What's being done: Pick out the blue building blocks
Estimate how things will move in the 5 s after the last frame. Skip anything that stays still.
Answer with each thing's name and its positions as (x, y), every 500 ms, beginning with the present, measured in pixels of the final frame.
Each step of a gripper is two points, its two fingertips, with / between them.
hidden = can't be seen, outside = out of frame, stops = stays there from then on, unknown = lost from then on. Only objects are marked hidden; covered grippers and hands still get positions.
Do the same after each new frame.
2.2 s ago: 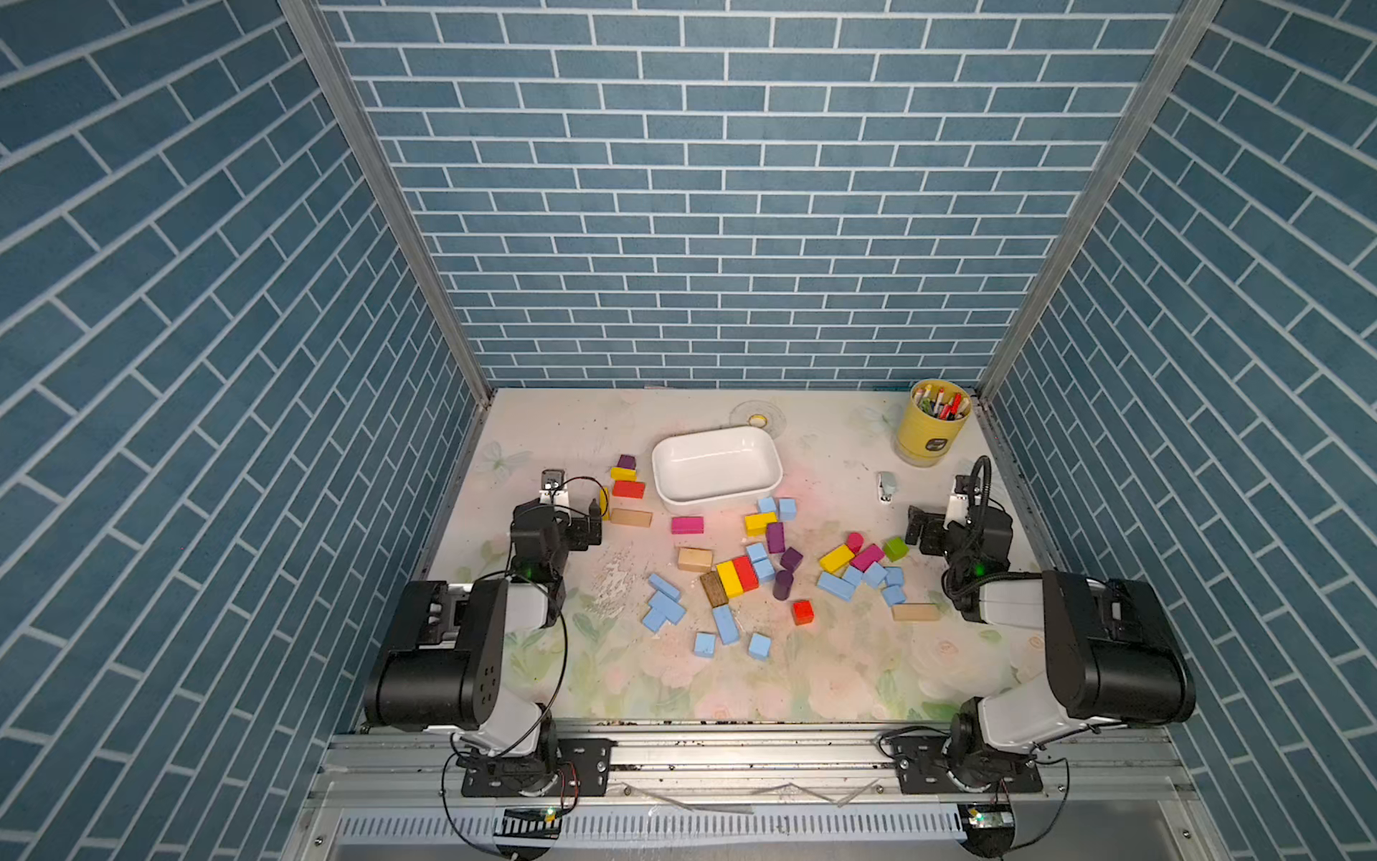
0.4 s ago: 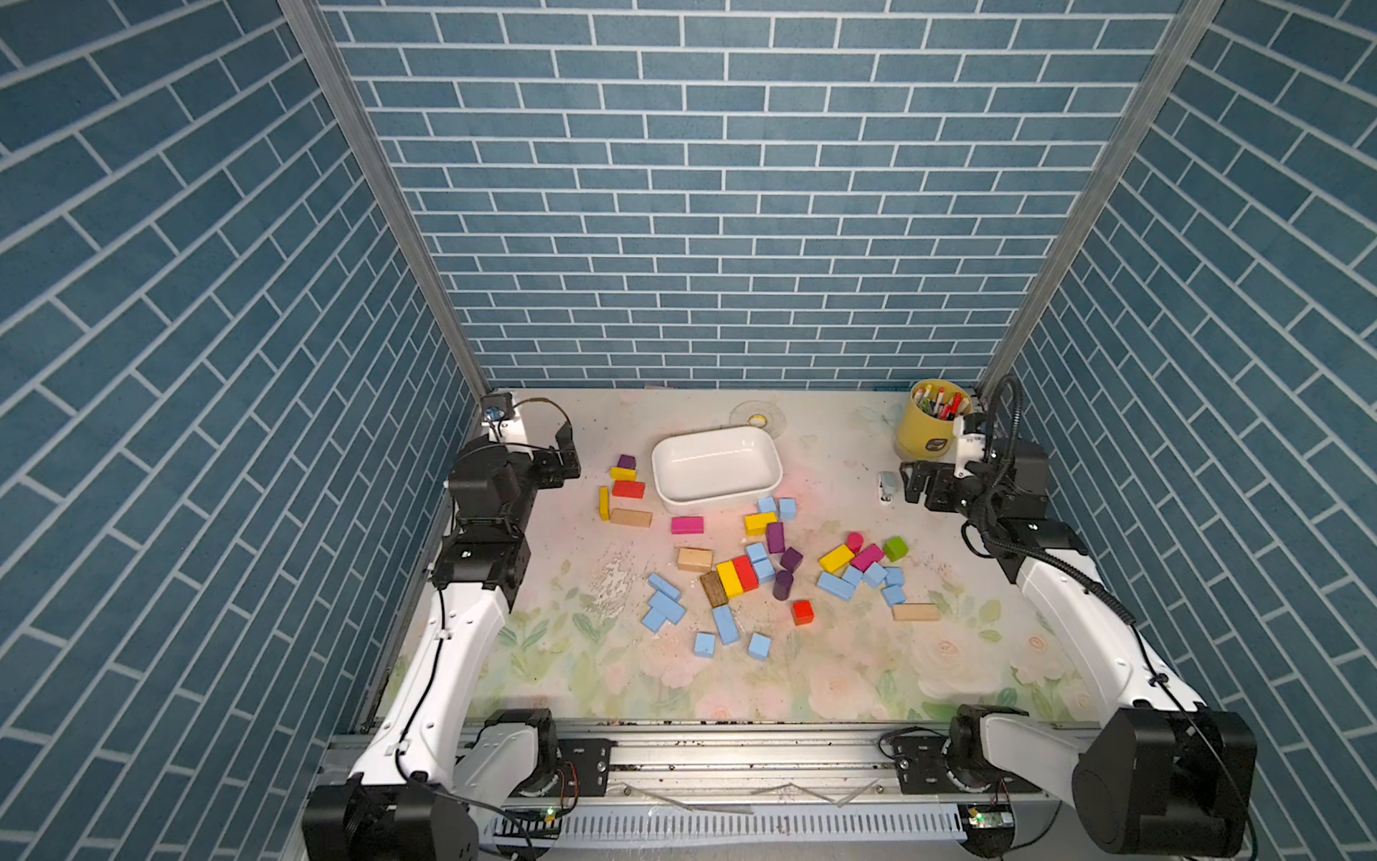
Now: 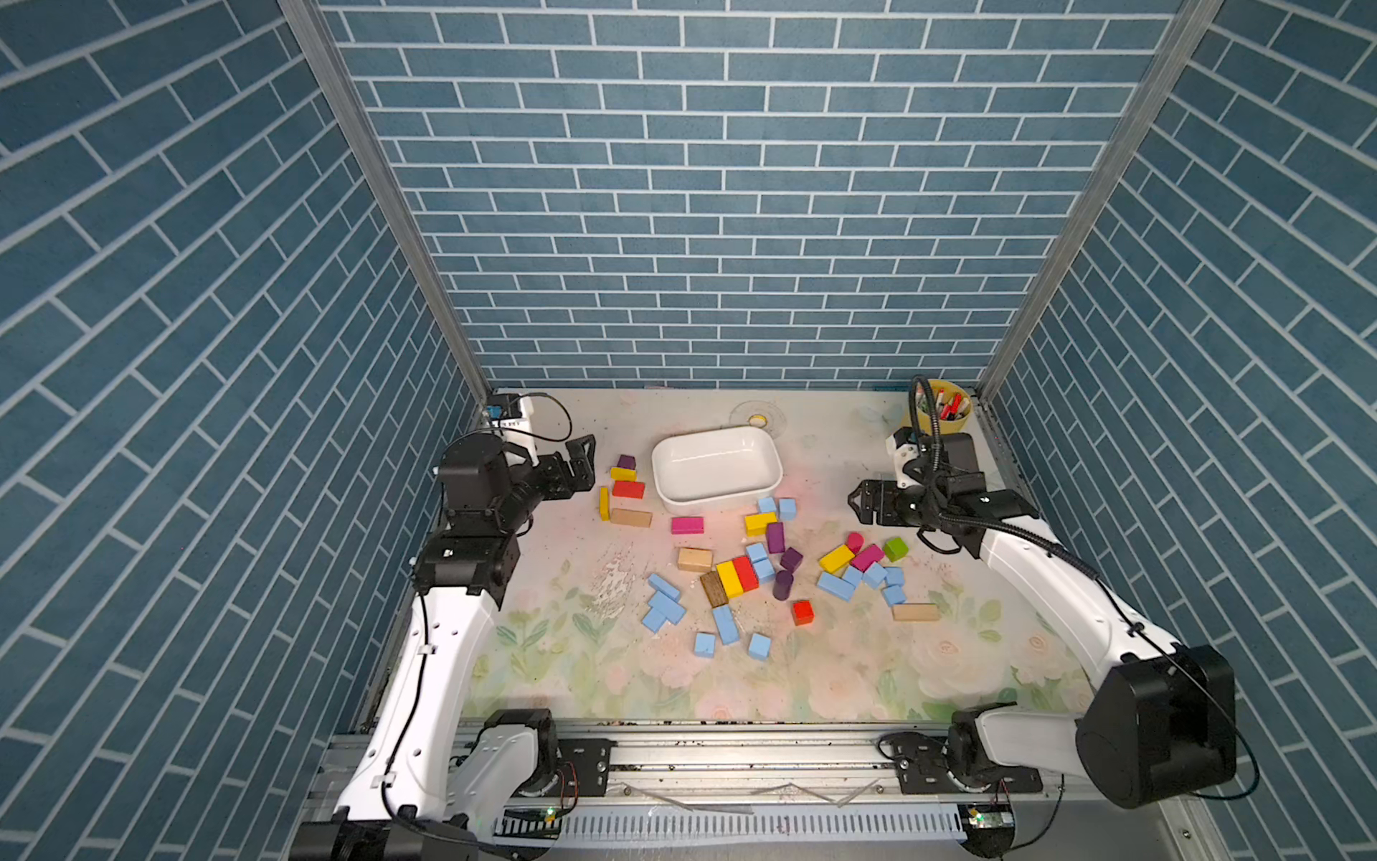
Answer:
robot's left gripper: (536, 443)/(593, 439) (601, 480)/(650, 483) stops
robot's right gripper: (850, 499)/(893, 501) (801, 491)/(839, 494) (777, 497)/(809, 497) (780, 507)/(802, 506) (784, 509)/(799, 508) (786, 461)/(801, 462) (754, 433)/(768, 433) (740, 443)/(754, 443) (731, 449)/(756, 450) (725, 450)/(759, 450) (722, 465)/(760, 463)

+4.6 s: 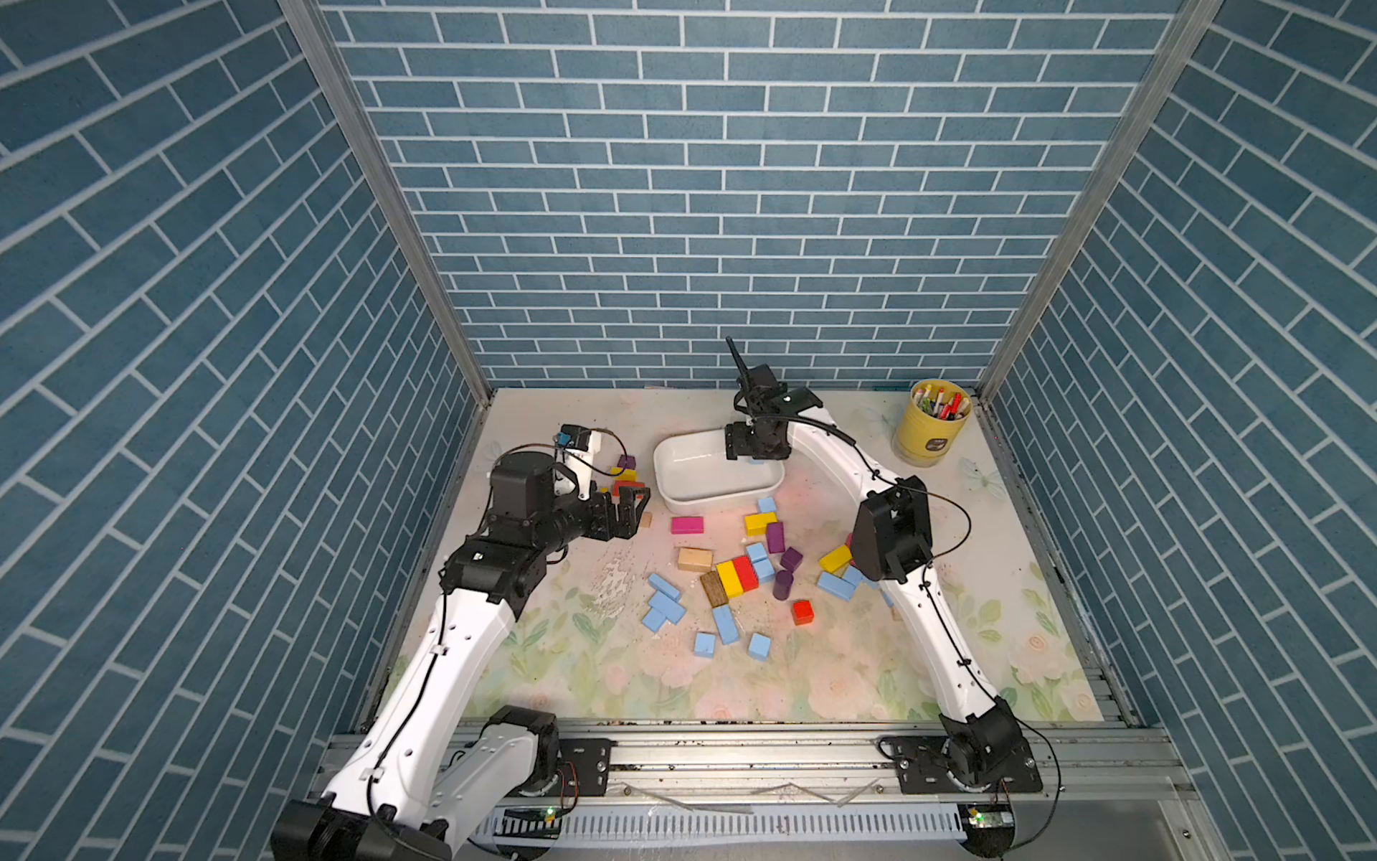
long light blue block: (663, 583) (663, 583) (663, 583) (663, 583) (663, 583) (663, 583) (663, 583) (663, 583) (663, 590) (659, 568) (679, 534)
long light blue block: (667, 607) (667, 607) (667, 607) (667, 607) (667, 607) (667, 607) (667, 607) (667, 607) (664, 610) (648, 623) (643, 626)
light blue cube: (652, 620) (652, 620) (652, 620) (652, 620) (652, 620) (652, 620) (652, 620) (652, 620) (648, 623) (630, 634) (624, 637)
robot's left gripper: (598, 485)/(649, 493) (598, 486)/(649, 494) (596, 486)/(647, 493) (587, 493)/(640, 494) (608, 518)/(662, 520) (620, 560)/(667, 556) (633, 587)/(663, 578) (643, 585)/(669, 576) (650, 586)/(665, 580) (651, 570)/(659, 567) (666, 471)/(674, 468)
robot's right gripper: (725, 453)/(760, 452) (722, 465)/(759, 463) (724, 417)/(766, 416) (752, 440)/(797, 435) (792, 501)/(839, 487) (809, 526)/(857, 509) (812, 524)/(860, 507) (810, 526)/(858, 509) (813, 527)/(861, 510) (814, 526)/(863, 509) (821, 517)/(871, 500)

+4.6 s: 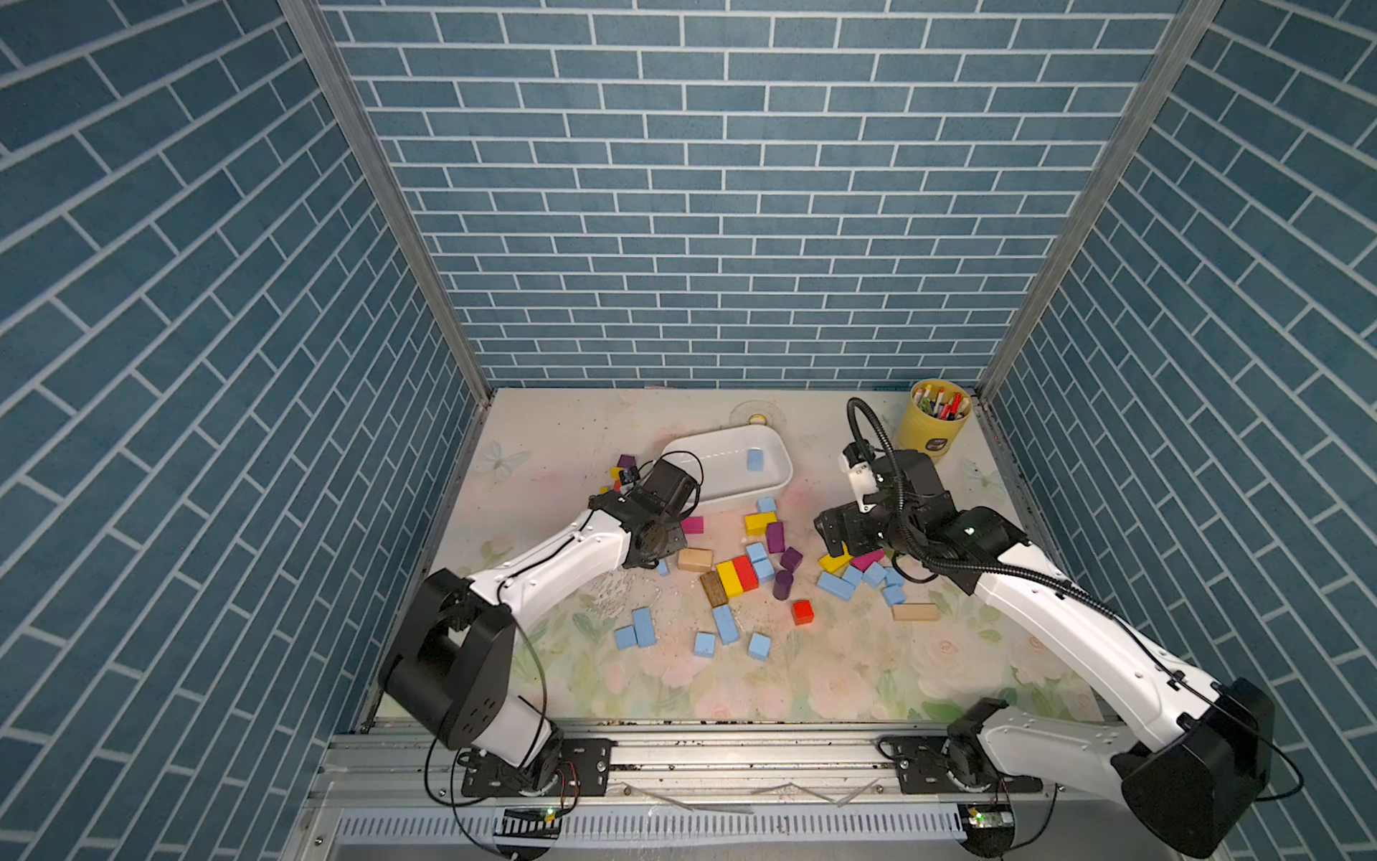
long light blue block: (658, 560) (687, 525) (716, 491) (742, 459) stops
robot's left gripper: (652, 544)/(660, 542) (678, 454)/(687, 451) (718, 438)/(725, 437) (736, 442)/(744, 441) (735, 451)/(747, 448) (727, 440)/(754, 433) (674, 423)/(730, 416) (631, 486)/(689, 486) (673, 498)/(720, 524) (683, 498)/(726, 530) (680, 504)/(723, 539)
robot's right gripper: (816, 524)/(865, 507) (824, 515)/(874, 499) (838, 520)/(891, 506) (843, 523)/(897, 509) (844, 524)/(898, 512) (846, 523)/(903, 513) (849, 525)/(907, 518) (843, 548)/(899, 540) (865, 562)/(921, 572) (884, 553)/(934, 578) (902, 553)/(953, 582)

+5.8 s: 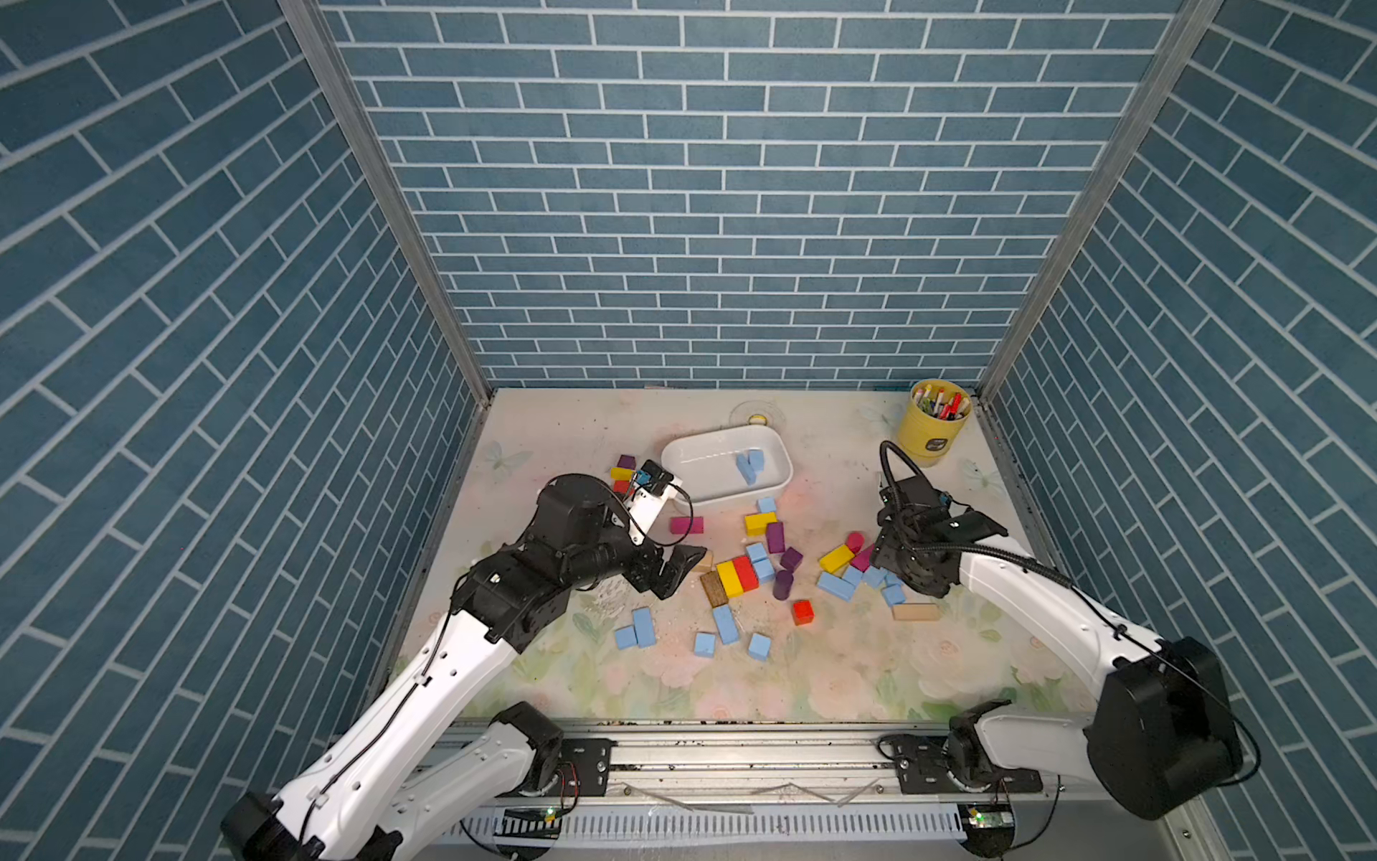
robot's left gripper: (660, 512)/(704, 552) (659, 513)/(703, 553) (657, 514)/(701, 555) (657, 515)/(701, 556) (654, 513)/(699, 554) (644, 511)/(692, 551) (630, 505)/(681, 542) stops
robot's right gripper: (881, 556)/(922, 576) (860, 558)/(890, 572) (866, 564)/(891, 577) (865, 572)/(882, 582) (867, 561)/(882, 570) (842, 487)/(857, 495) (772, 457)/(787, 460) (731, 457)/(745, 457) (718, 461)/(732, 460) (711, 463)/(740, 461) (708, 443)/(743, 441)

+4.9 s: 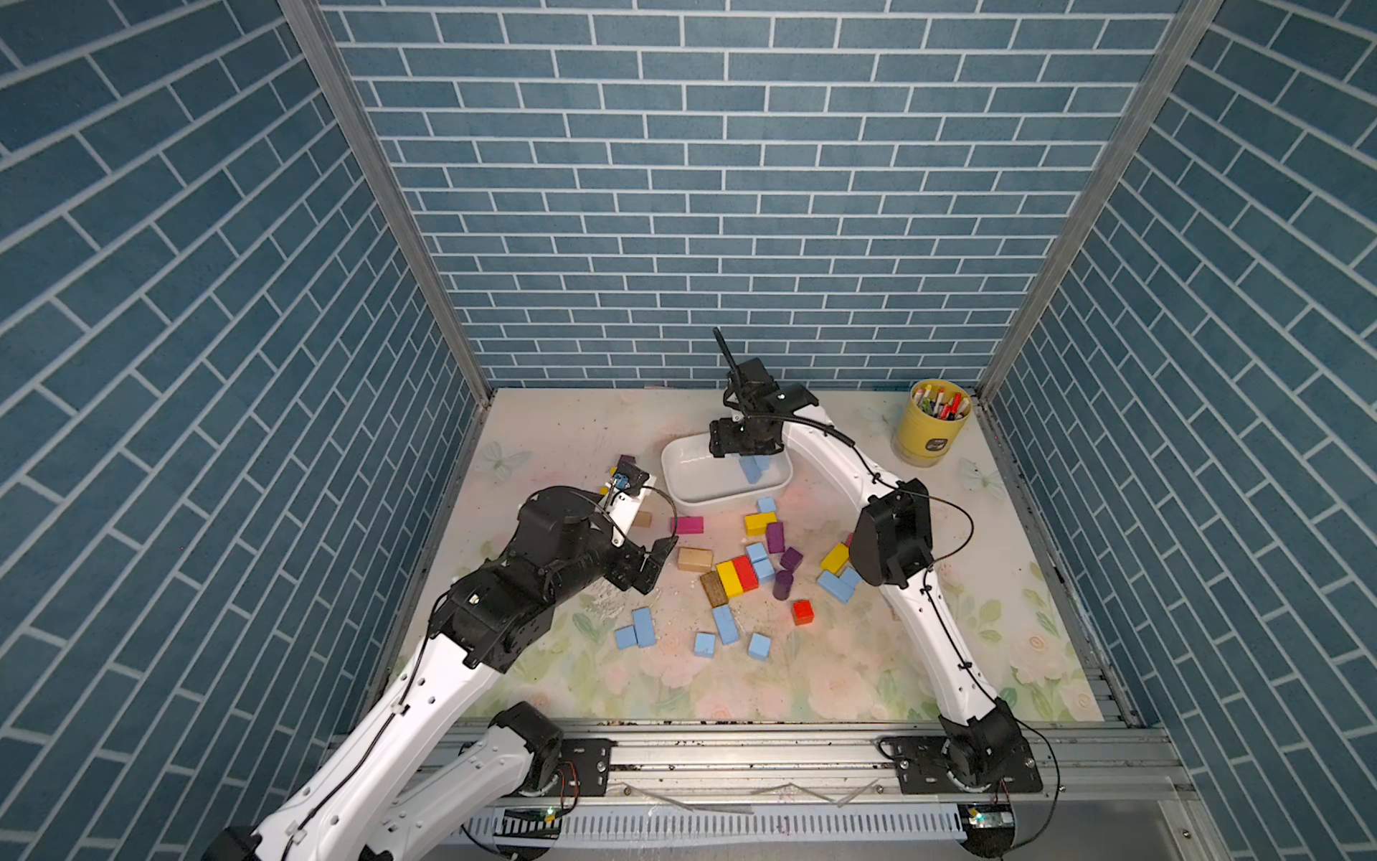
robot's right gripper: (708, 450)/(742, 447) (713, 445)/(752, 442) (716, 460)/(760, 454) (720, 463)/(765, 456) (744, 443)/(794, 437) (805, 525)/(856, 518) (810, 546)/(855, 543) (769, 515)/(802, 513) (754, 507)/(778, 506) (759, 505)/(773, 504) (775, 485)/(791, 484)

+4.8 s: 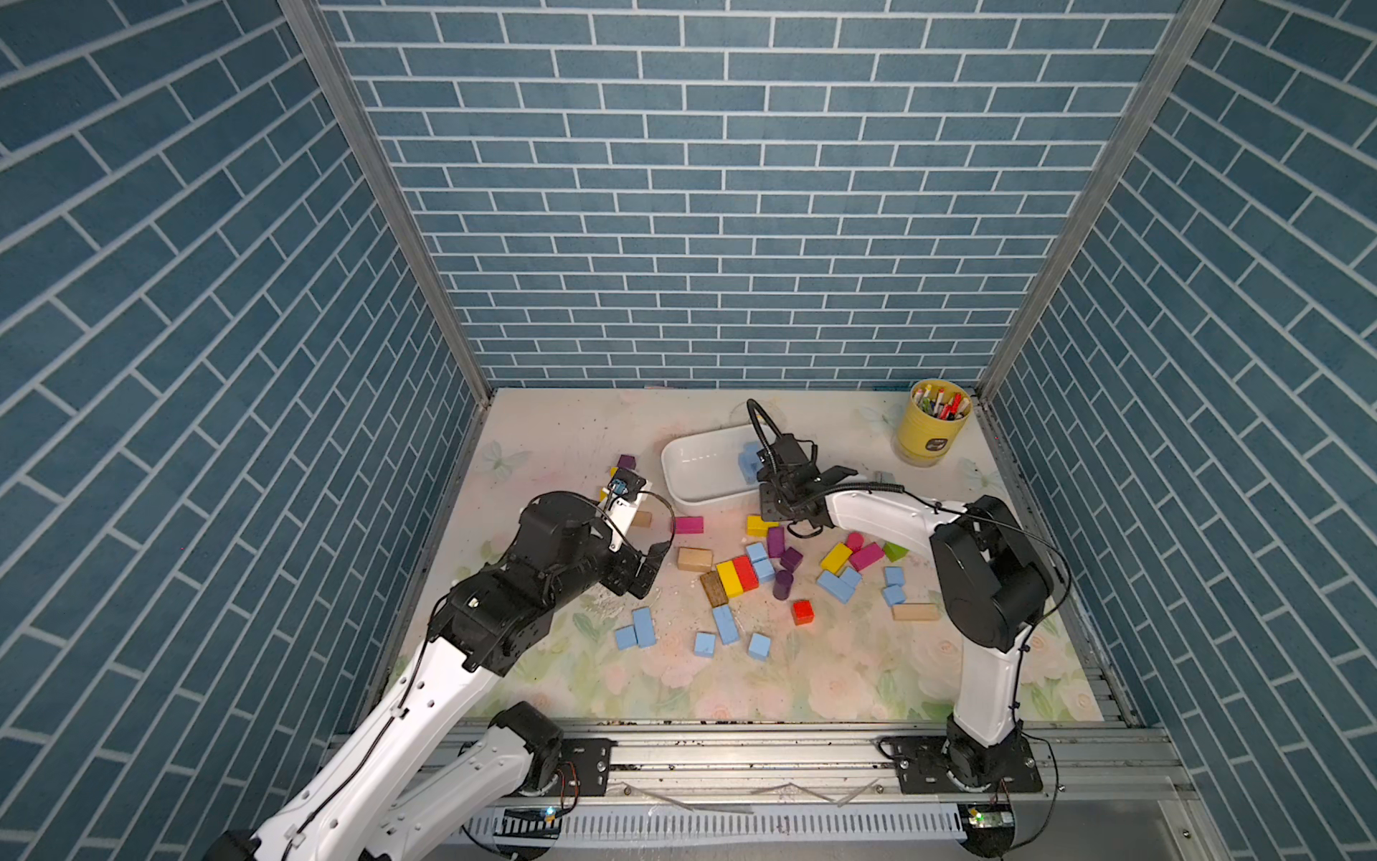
robot's left gripper: (616, 510)/(669, 545) (614, 509)/(667, 545) (613, 511)/(666, 547) (612, 511)/(665, 547) (611, 511)/(665, 547) (610, 510)/(664, 546) (610, 510)/(664, 546) (604, 508)/(660, 541) (607, 525)/(666, 533) (600, 582)/(659, 573) (618, 608)/(666, 600)
robot's right gripper: (769, 502)/(784, 501) (774, 479)/(790, 479) (744, 449)/(760, 449) (713, 441)/(728, 441) (699, 443)/(714, 443) (700, 455)/(714, 454) (697, 461)/(720, 461) (689, 446)/(724, 446) (720, 443)/(765, 431) (765, 540)/(805, 511) (769, 561)/(804, 524)

